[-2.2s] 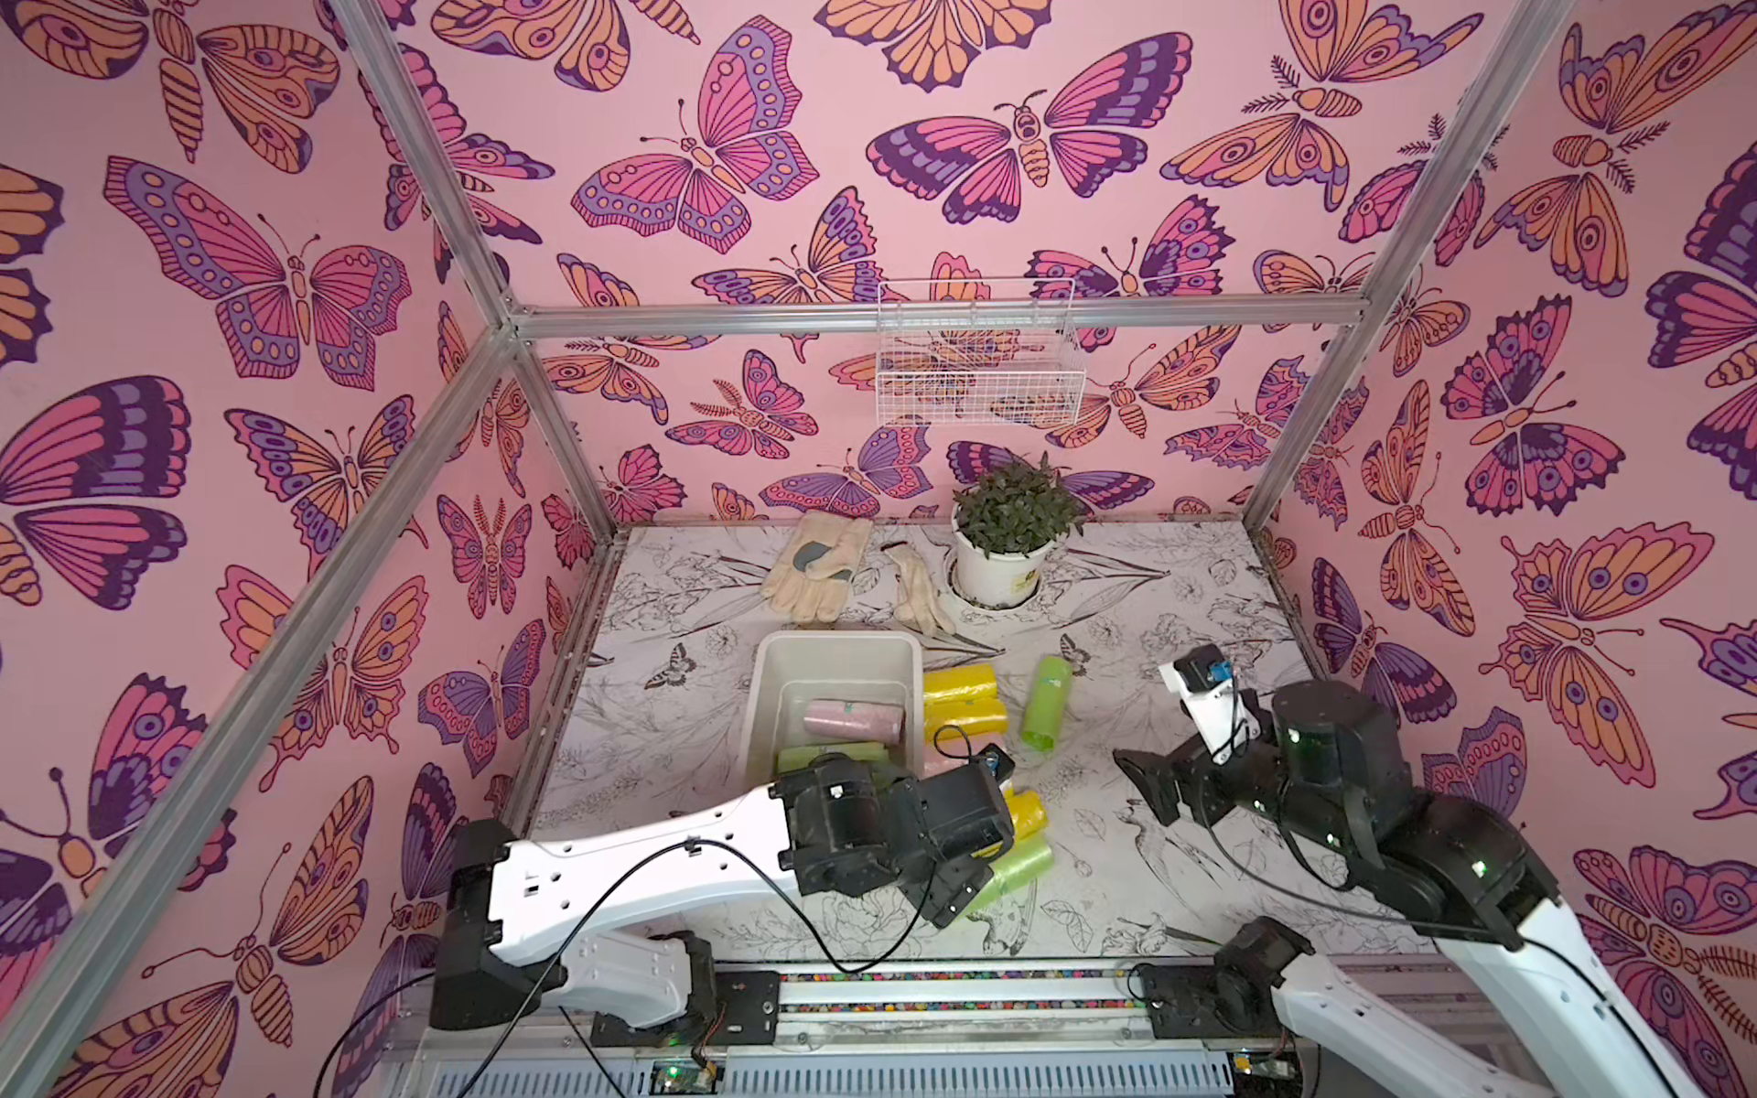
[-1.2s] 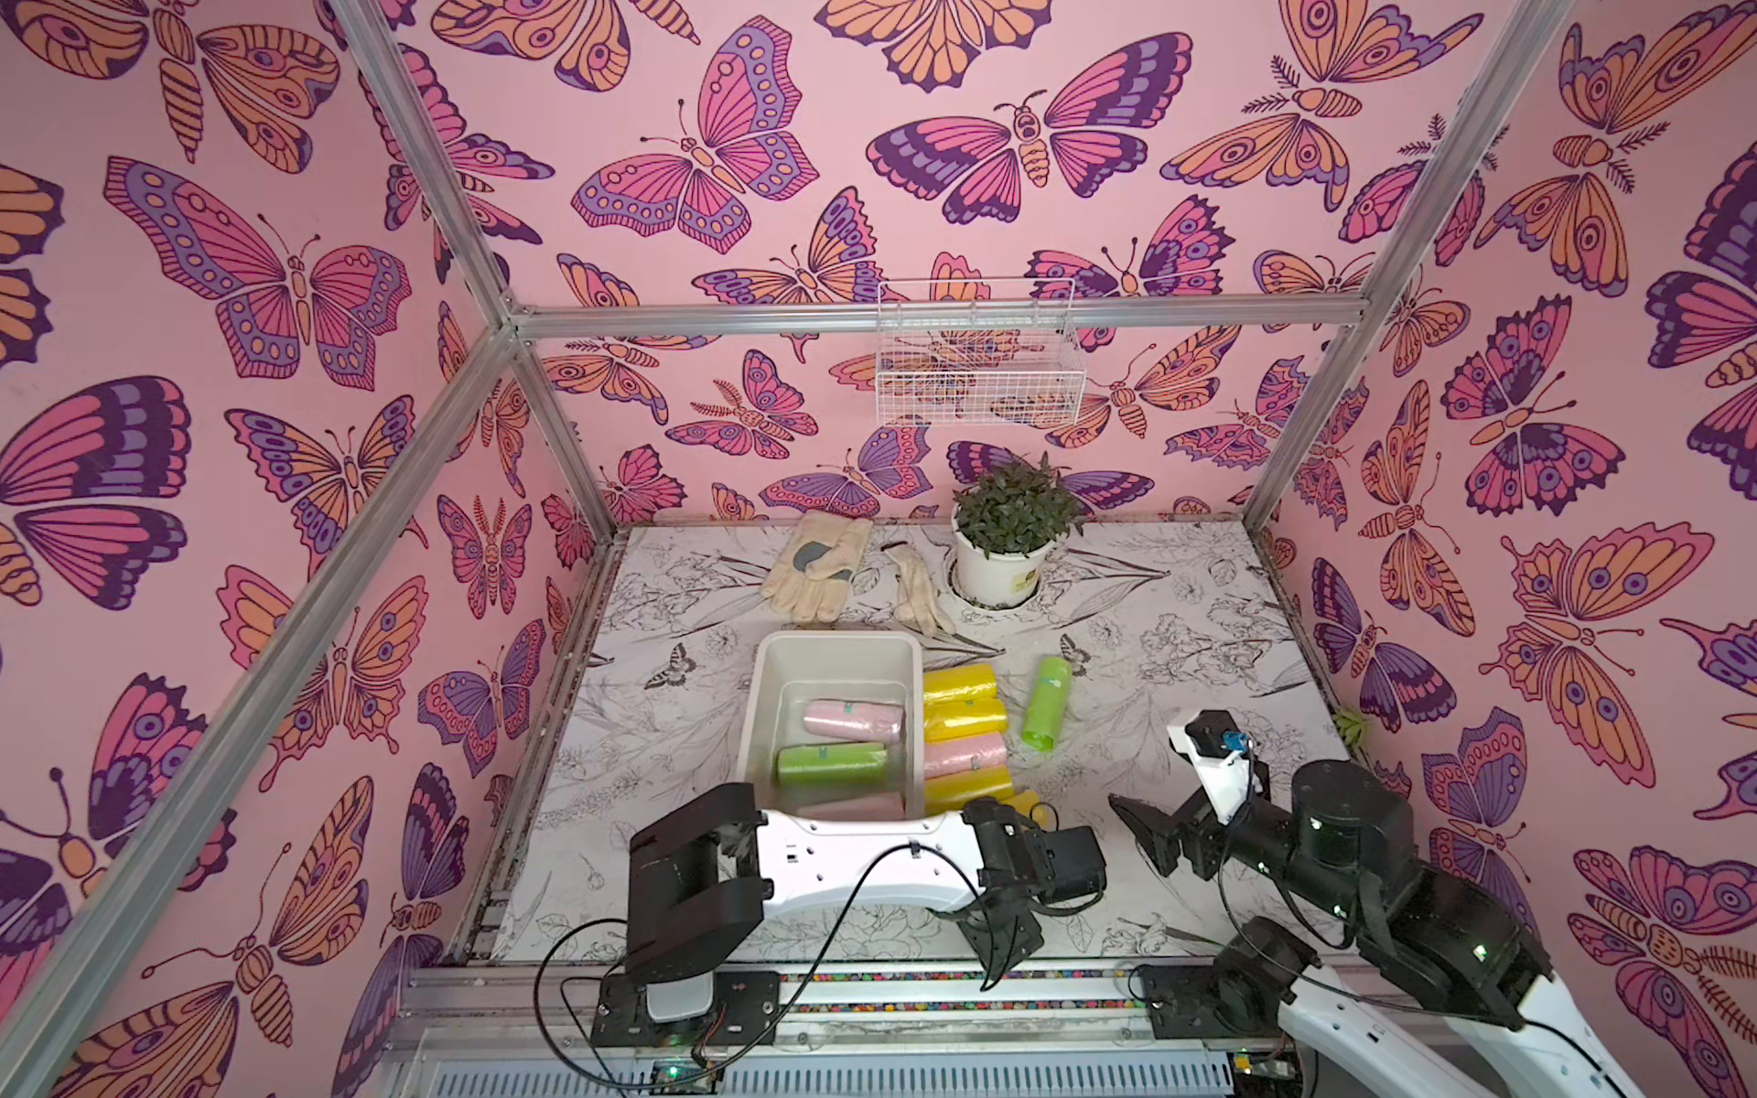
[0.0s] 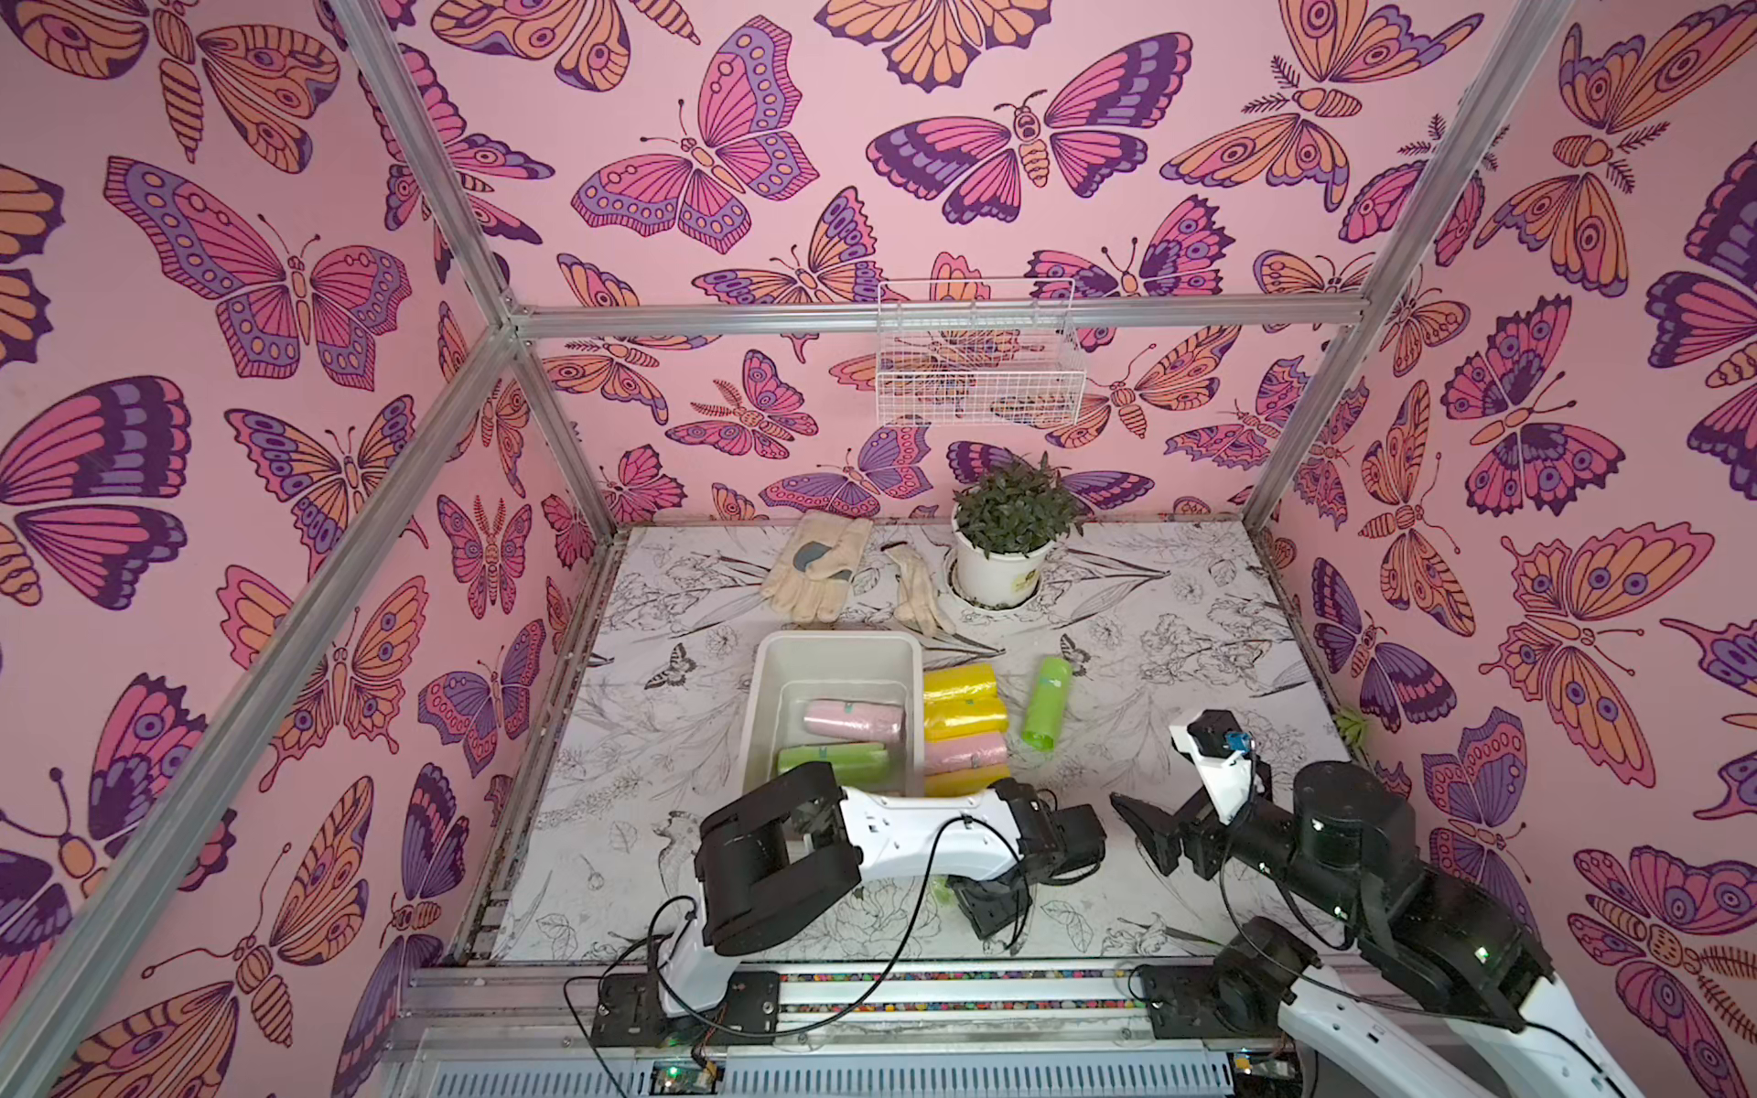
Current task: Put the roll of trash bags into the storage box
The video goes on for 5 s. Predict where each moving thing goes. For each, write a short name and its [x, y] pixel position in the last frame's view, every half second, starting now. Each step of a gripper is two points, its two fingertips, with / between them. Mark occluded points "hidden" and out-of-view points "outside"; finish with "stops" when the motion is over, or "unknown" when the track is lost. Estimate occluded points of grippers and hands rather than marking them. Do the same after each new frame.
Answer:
light green trash bag roll: [991, 878] [991, 884] hidden [868, 769] [866, 771] [863, 775] [861, 786] [853, 795] stops
robot's left gripper: [956, 867]/[983, 918] [971, 880]/[984, 905] [971, 850]/[981, 869] [906, 763]/[912, 784] [789, 750]/[791, 772] [796, 754]/[795, 774] [812, 763]/[809, 782] [810, 763]/[808, 796] [811, 728]/[811, 803] [793, 680]/[850, 736] [692, 718]/[772, 719]

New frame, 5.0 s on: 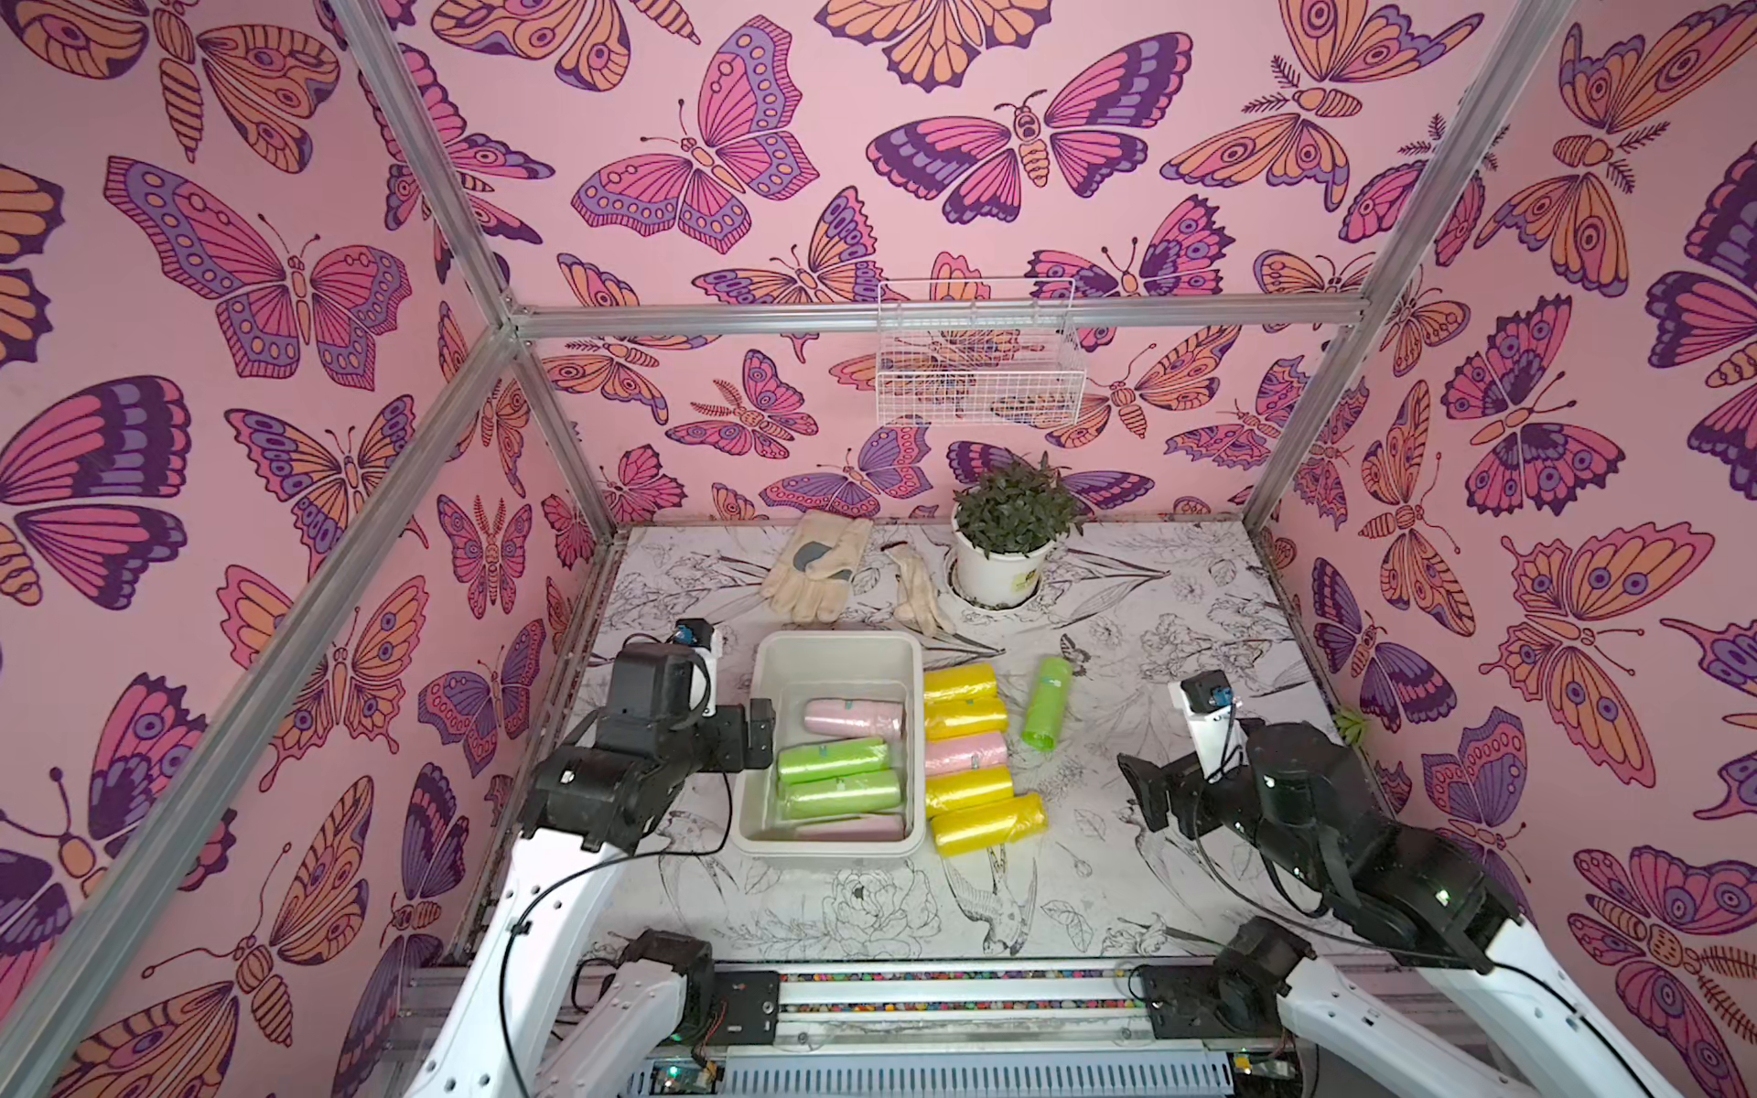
green trash bag roll: [1046, 703] [1046, 703] [1046, 703] [1046, 703] [1046, 703] [1043, 700] [1047, 693] [1041, 679] [1024, 659] [912, 693] [840, 769]
robot's left gripper: [693, 718]/[773, 717] [668, 717]/[751, 709] [645, 720]/[732, 710] stops
robot's right gripper: [1119, 759]/[1193, 726] [1099, 704]/[1178, 708] [1066, 692]/[1144, 709] [1014, 710]/[1083, 718] [1028, 721]/[1085, 725] [1029, 734]/[1072, 737] [1039, 735]/[1059, 735] [1052, 705]/[1073, 703] [1025, 709]/[1043, 699] [947, 737]/[961, 718] [886, 797]/[895, 775]

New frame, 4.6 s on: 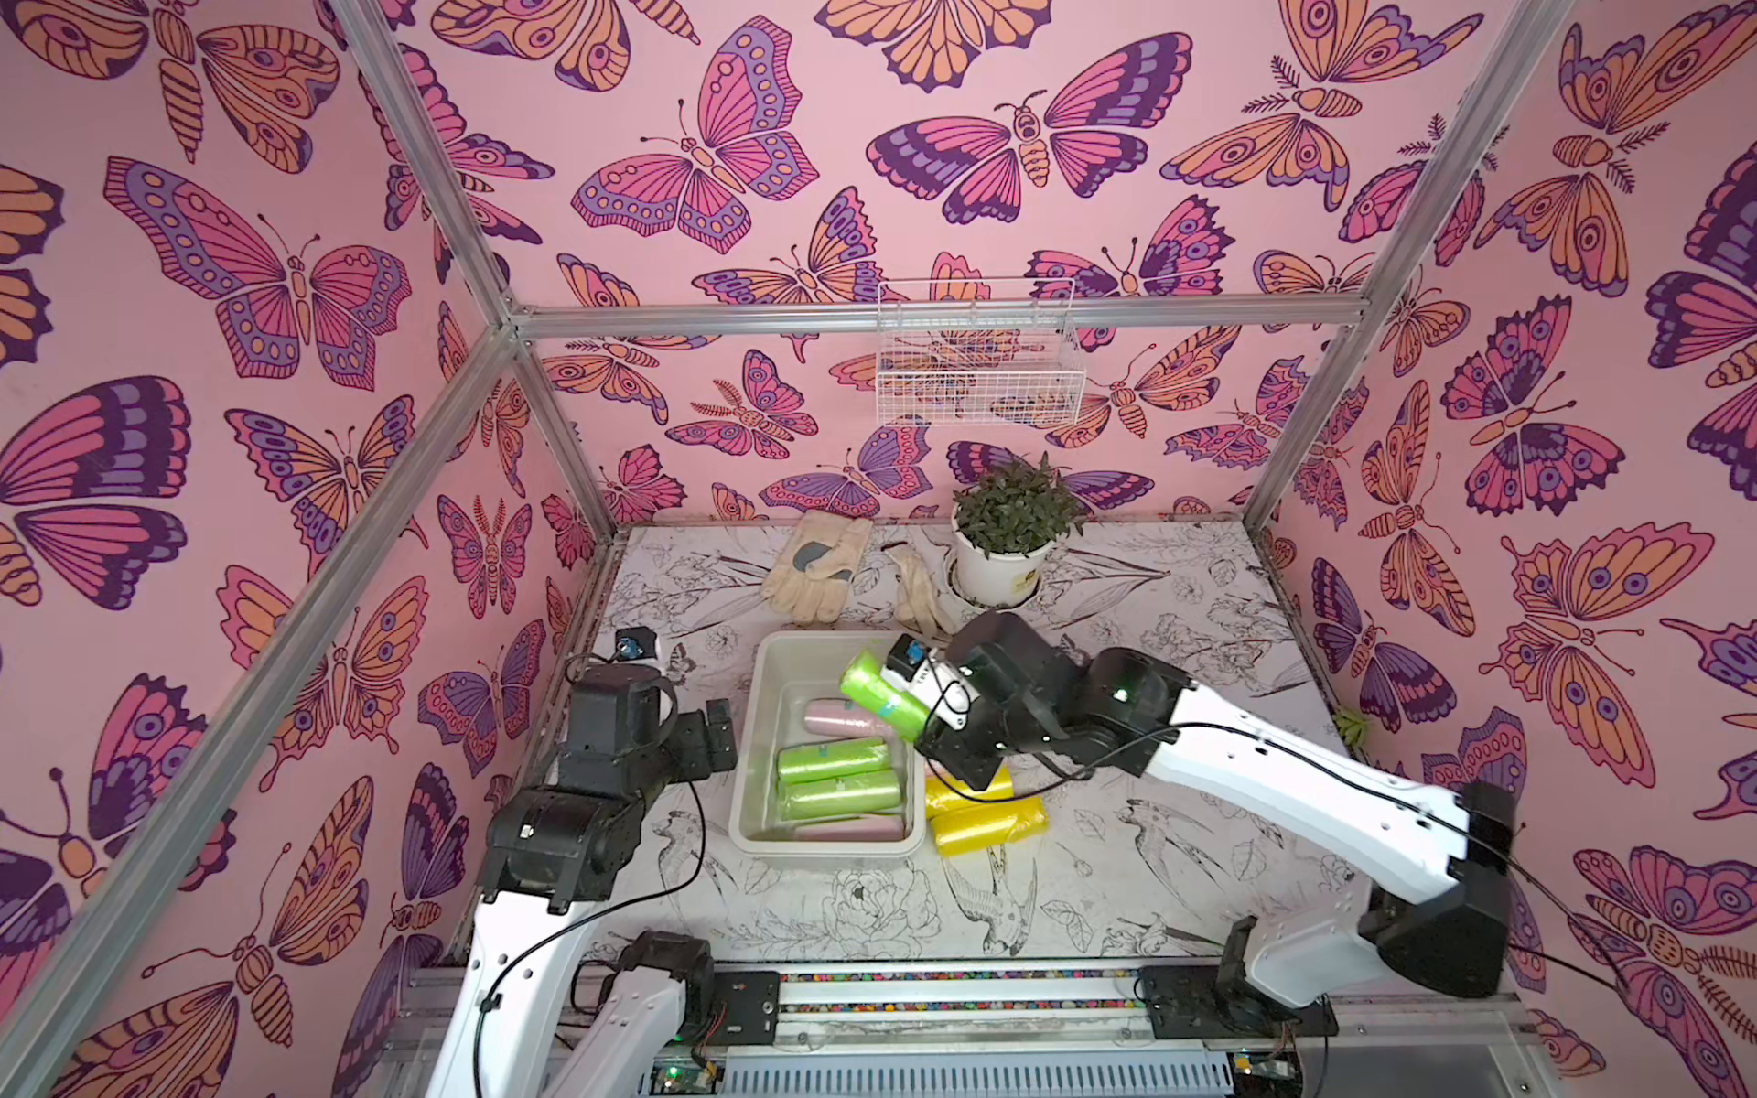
green trash bag roll: [889, 700] [838, 774] [833, 797] [838, 810] stops
robot's left gripper: [635, 723]/[723, 712] [652, 723]/[739, 717] [669, 724]/[754, 726] [700, 730]/[778, 728] [692, 734]/[771, 731] [688, 737]/[768, 734] [690, 737]/[769, 733] [681, 741]/[762, 737] [699, 734]/[777, 737] [789, 704]/[864, 739] [907, 718]/[972, 781]
robot's right gripper: [920, 749]/[933, 728] [883, 806]/[892, 783] [873, 817]/[880, 794] [875, 827]/[882, 805] [873, 833]/[885, 795] [881, 821]/[899, 775] [979, 770]/[1021, 715] [1039, 784]/[1100, 744] [1096, 735]/[1178, 723] [1113, 730]/[1196, 729] [1140, 723]/[1224, 732]

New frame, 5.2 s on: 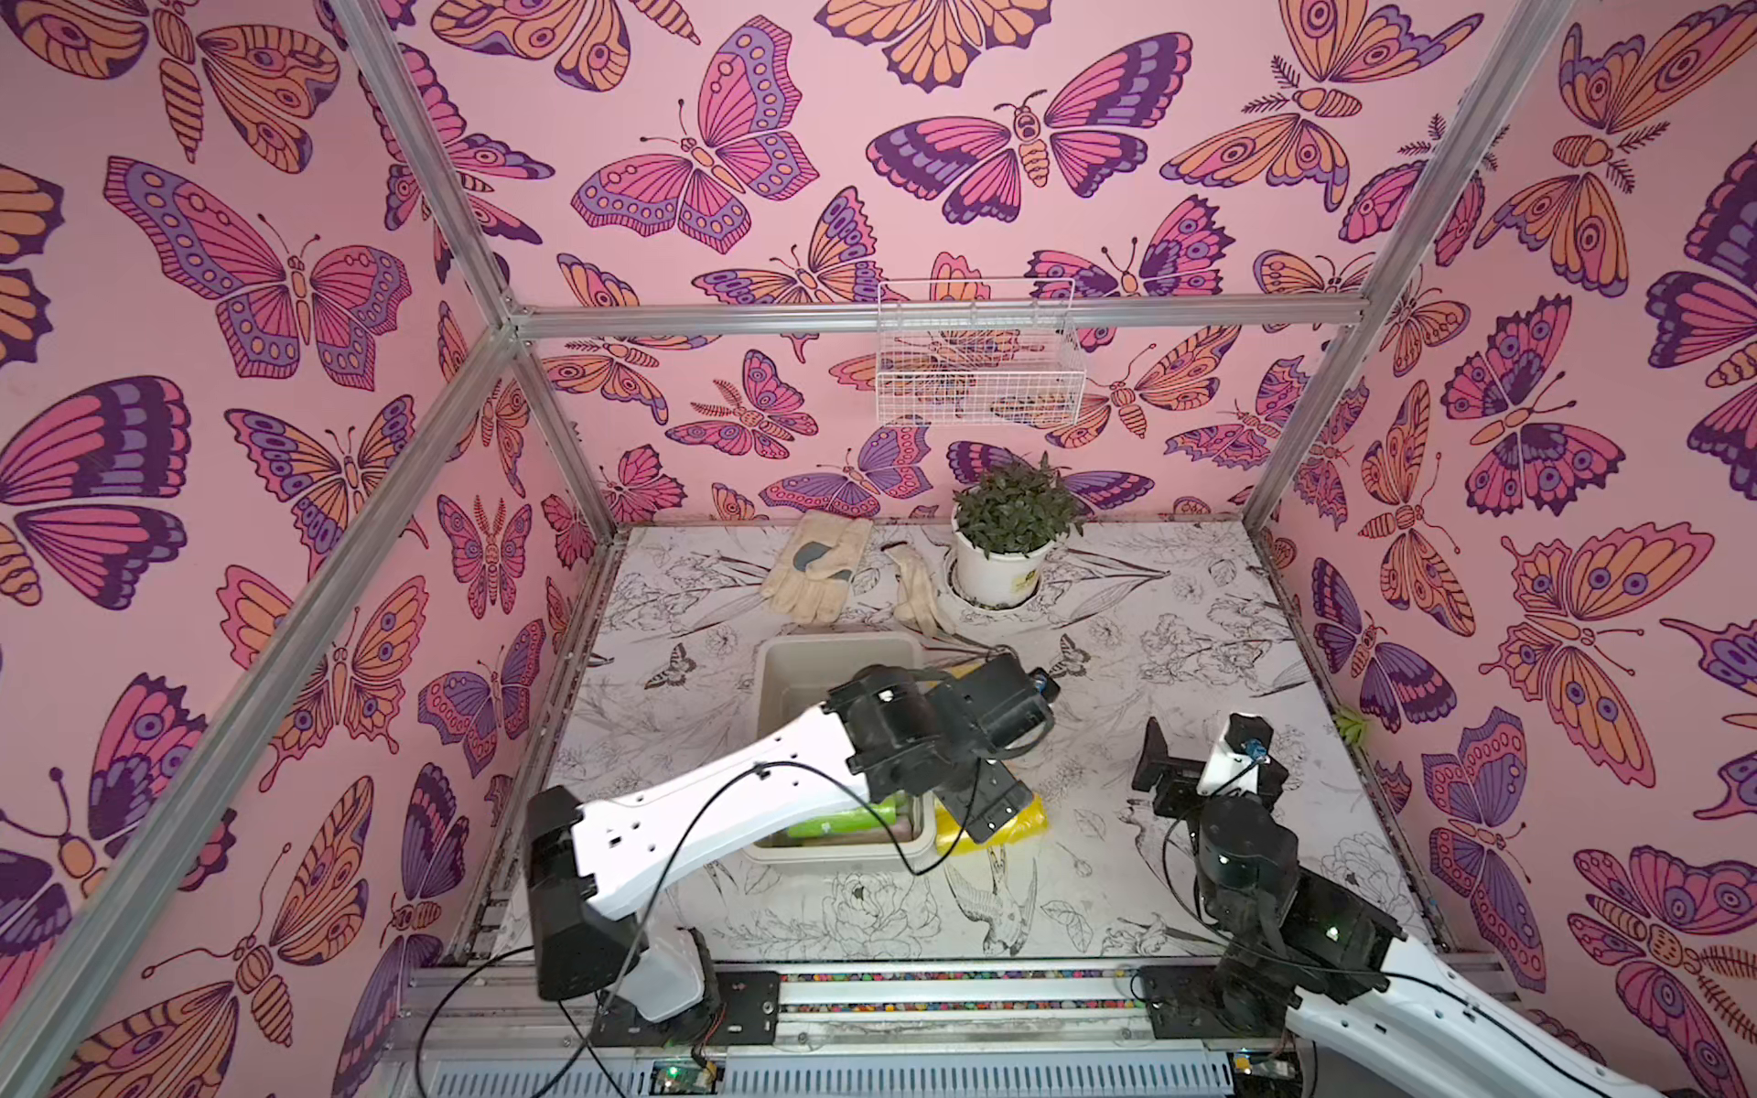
yellow trash bag roll: [988, 823] [988, 823] [988, 823] [988, 825] [986, 831] [985, 833] [985, 811] hidden [851, 774] hidden hidden
robot's left gripper: [949, 734]/[1003, 803] [964, 772]/[1005, 841] [956, 791]/[991, 859] [953, 812]/[979, 874] [955, 833]/[974, 883] [958, 841]/[971, 873] [970, 813]/[983, 846] [929, 733]/[941, 770] [817, 766]/[820, 803] [801, 786]/[802, 824] [819, 803]/[813, 839]
robot's right gripper: [1151, 721]/[1235, 733] [1154, 724]/[1238, 737] [1135, 727]/[1217, 733] [1115, 747]/[1187, 734] [1124, 757]/[1195, 744] stops

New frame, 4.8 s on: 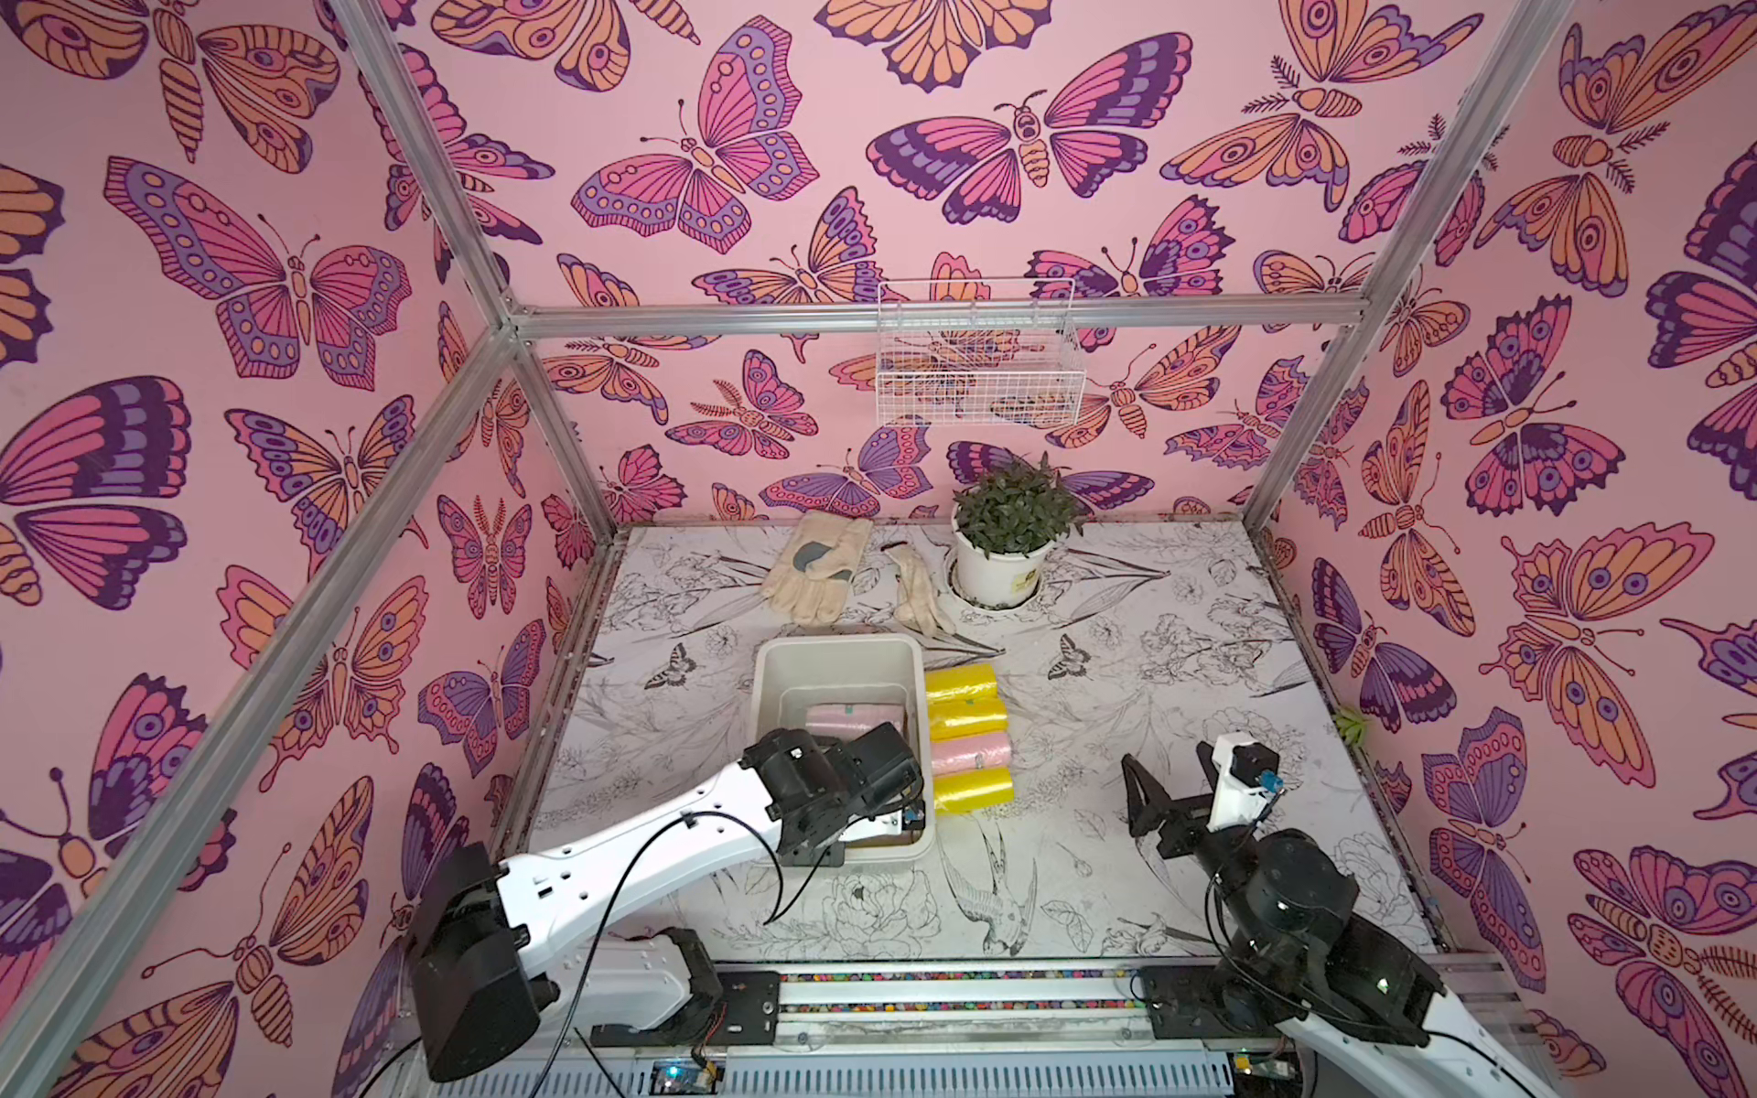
robot's left gripper: [814, 796]/[812, 833] [818, 806]/[811, 842] [819, 785]/[802, 866] [823, 762]/[813, 845] [797, 679]/[852, 752] [684, 709]/[765, 701] [670, 726]/[745, 703] [646, 732]/[725, 707] stops
robot's right gripper: [1124, 757]/[1195, 746] [1125, 756]/[1197, 746] [1125, 756]/[1197, 746] [1126, 756]/[1198, 746] [1096, 760]/[1168, 746] [1055, 762]/[1125, 741] [1031, 775]/[1095, 742] [988, 770]/[1035, 713] [989, 823]/[1009, 755] [986, 829]/[996, 763] [978, 817]/[988, 752]

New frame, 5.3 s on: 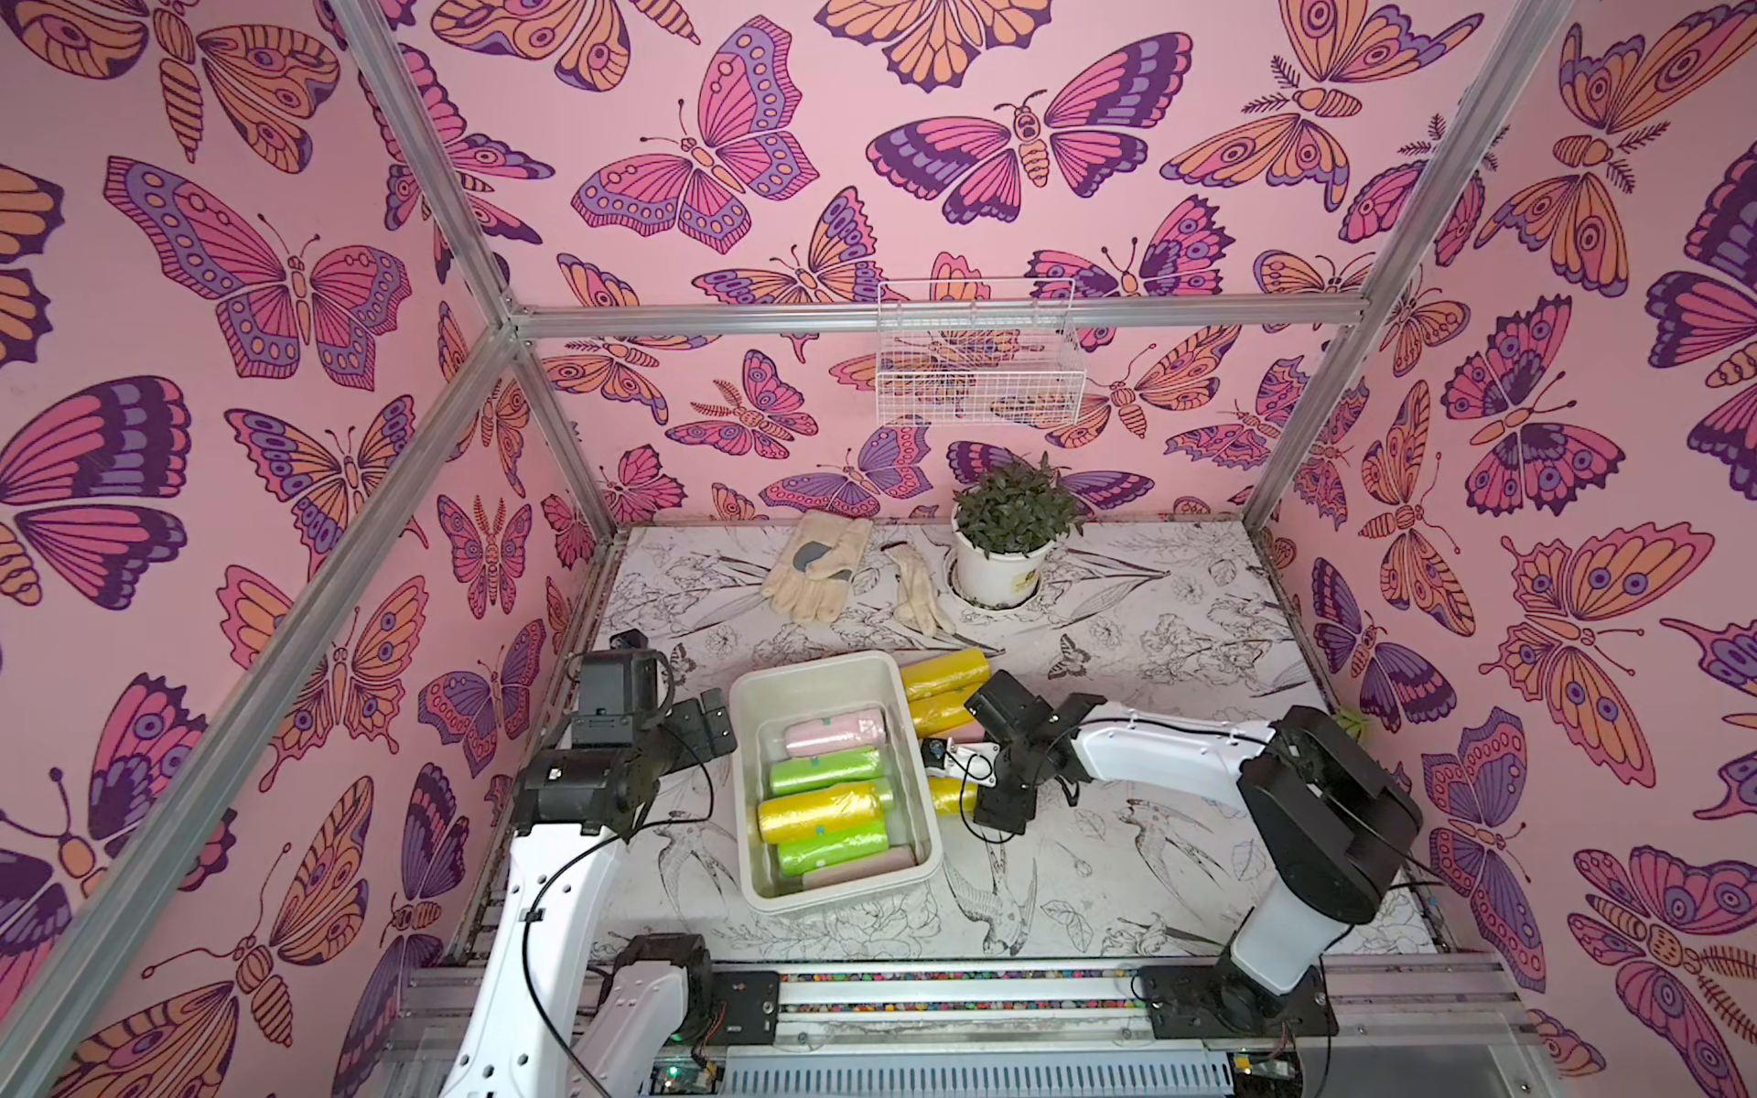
yellow trash bag roll: [966, 796] [969, 799] [984, 761] [1001, 727] [907, 727] [847, 741] [823, 735] stops
robot's right gripper: [981, 823]/[989, 765] [996, 820]/[1001, 796] [1015, 789]/[1027, 762] [1032, 756]/[1046, 728] [948, 725]/[953, 691] [881, 752]/[878, 721] [836, 739]/[833, 711] [846, 720]/[844, 693] [850, 735]/[851, 678] [852, 680]/[876, 613] [956, 687]/[1006, 619]

